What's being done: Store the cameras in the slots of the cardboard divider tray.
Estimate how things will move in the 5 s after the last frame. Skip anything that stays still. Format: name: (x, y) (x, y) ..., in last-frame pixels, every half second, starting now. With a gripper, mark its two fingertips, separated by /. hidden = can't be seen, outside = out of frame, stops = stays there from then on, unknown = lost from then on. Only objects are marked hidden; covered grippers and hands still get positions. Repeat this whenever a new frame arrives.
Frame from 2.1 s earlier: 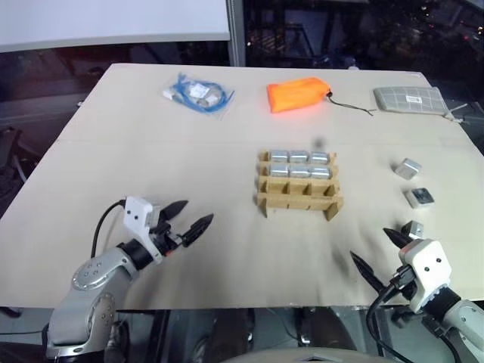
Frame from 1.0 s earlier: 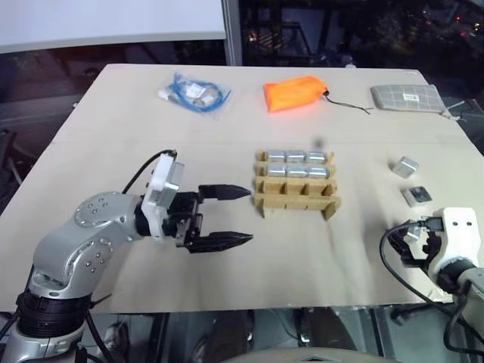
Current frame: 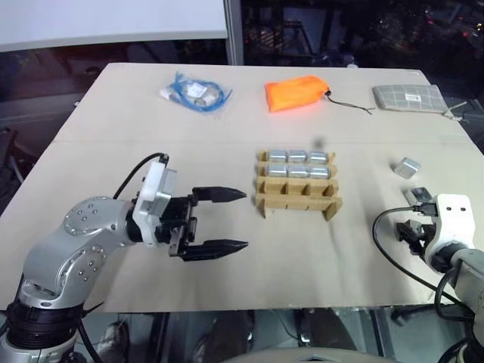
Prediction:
small silver cube camera: (412, 231) (414, 229) (399, 192) (323, 90) (301, 156) (278, 178) (278, 185) stops
small silver cube camera: (419, 197) (419, 197) (419, 197) (419, 197) (419, 197) hidden (423, 197) (423, 197) (423, 197) (423, 197) (401, 189)
left gripper: (247, 195)/(248, 244) (246, 194)/(249, 242) (243, 186)/(251, 230) (228, 166)/(248, 200) (205, 181)/(228, 210) (195, 192)/(217, 225) (192, 191)/(214, 225) (207, 185)/(227, 222) (230, 176)/(247, 216) (249, 168)/(263, 211) (251, 165)/(267, 201)
right gripper: (396, 224)/(412, 220) (398, 227)/(414, 220) (385, 190)/(400, 183) (307, 92)/(325, 83) (289, 162)/(305, 149) (267, 186)/(280, 171) (274, 197)/(275, 173) (310, 200)/(311, 176) (362, 197)/(374, 182) (405, 196)/(423, 188) (387, 193)/(396, 180)

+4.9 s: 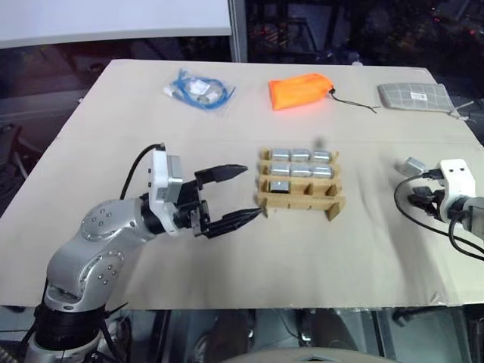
small silver cube camera: (423, 196) (314, 161) (289, 156) (289, 148) (294, 171) (303, 180) (304, 185) (303, 185) stops
left gripper: (248, 168)/(263, 209) (262, 153)/(284, 166) (287, 157)/(296, 162) (291, 148)/(300, 155) (297, 167)/(303, 176) (306, 175)/(304, 185) (306, 178)/(303, 189) (306, 167)/(306, 198) (295, 159)/(301, 194) (273, 167)/(284, 206) (259, 173)/(273, 213)
right gripper: (408, 198)/(417, 188) (304, 172)/(315, 145) (281, 177)/(285, 142) (303, 186)/(324, 148) (347, 206)/(376, 172) (368, 228)/(402, 198) (363, 204)/(392, 169) (374, 203)/(399, 166) (380, 191)/(404, 162) (393, 180)/(413, 159) (396, 176)/(410, 157)

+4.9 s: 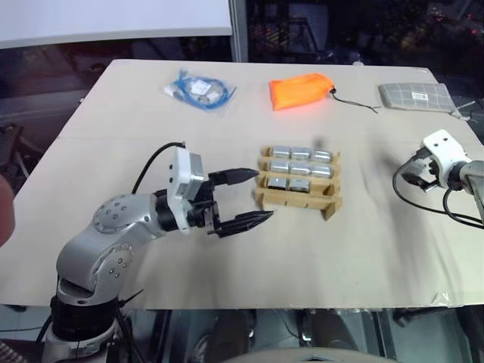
small silver cube camera: (413, 169) hidden hidden (393, 176) (390, 175) (363, 169) (328, 160) (321, 161) (327, 178) (325, 186) (325, 189)
left gripper: (259, 172)/(274, 213) (256, 174)/(271, 214) (252, 176)/(268, 215) (250, 177)/(268, 216) (252, 174)/(270, 213) (274, 162)/(289, 186) (308, 154)/(318, 160) (317, 154)/(325, 158) (328, 165)/(332, 180) (314, 176)/(320, 191) (249, 172)/(266, 189)
right gripper: (402, 175)/(417, 157) (372, 177)/(382, 160) (343, 179)/(347, 164) (374, 181)/(379, 167) (381, 183)/(388, 167) (355, 179)/(365, 159) (318, 174)/(332, 148) (316, 189)/(346, 148) (357, 214)/(391, 183) (362, 218)/(397, 188) (380, 219)/(412, 192)

